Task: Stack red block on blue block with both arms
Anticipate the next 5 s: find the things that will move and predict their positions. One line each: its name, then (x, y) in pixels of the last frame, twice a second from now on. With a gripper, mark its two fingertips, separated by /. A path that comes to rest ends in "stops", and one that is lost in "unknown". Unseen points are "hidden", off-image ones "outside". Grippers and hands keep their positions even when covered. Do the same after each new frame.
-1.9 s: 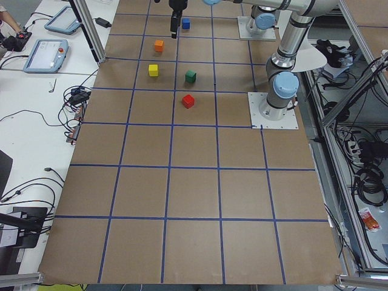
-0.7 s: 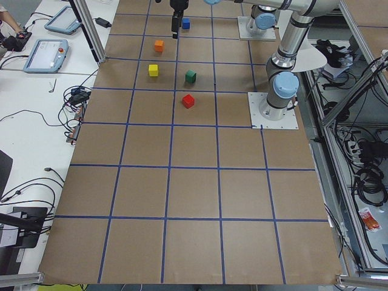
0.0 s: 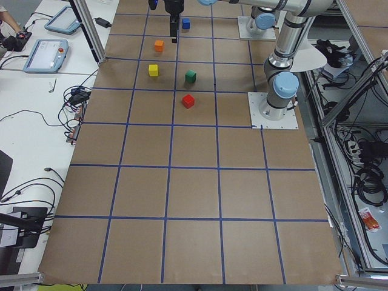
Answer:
red block: (188, 101) (188, 101) (188, 101) (188, 101) (188, 101) (188, 101) (183, 98) (177, 79) (173, 57) stops
robot's left gripper: (174, 43)/(177, 30) (179, 42)/(180, 29) (177, 60)/(178, 48) (180, 83)/(182, 71) (188, 98)/(185, 86) (193, 105)/(189, 93) (187, 103)/(185, 96) (178, 82)/(178, 75) (178, 61)/(179, 55) (178, 57)/(179, 51) (177, 61)/(179, 54)

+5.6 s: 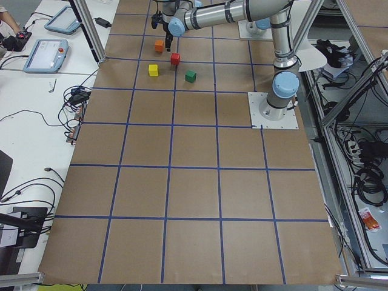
red block: (175, 59) (175, 59) (175, 59) (175, 59) (175, 59) (175, 59) (175, 59) (175, 59) (175, 59) (174, 56) (173, 38)
robot's left gripper: (170, 51)/(173, 41) (167, 47)/(171, 36) (176, 41)/(179, 29) stops
robot's right gripper: outside outside (176, 14)/(178, 6) (172, 34)/(174, 26) (173, 45)/(175, 36) (172, 53)/(174, 45) (174, 58)/(176, 50) (175, 61)/(178, 55) (178, 63)/(180, 57) (177, 60)/(179, 56) (174, 41)/(176, 37)

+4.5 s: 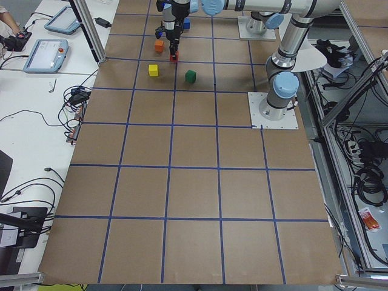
red block: (174, 56) (173, 38) hidden hidden (186, 13) (186, 14) (186, 17) stops
robot's right gripper: (177, 60)/(179, 56) (174, 41)/(176, 37) (182, 18)/(183, 13) (190, 11)/(190, 6) (191, 15)/(190, 10) (191, 17)/(190, 13) stops

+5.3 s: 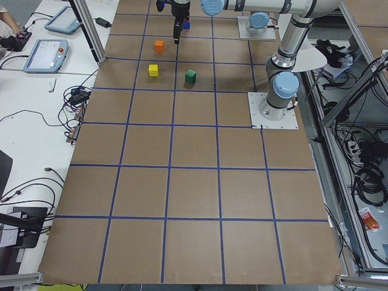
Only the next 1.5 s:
robot's right gripper: (189, 18)/(188, 11) (190, 7)/outside outside outside

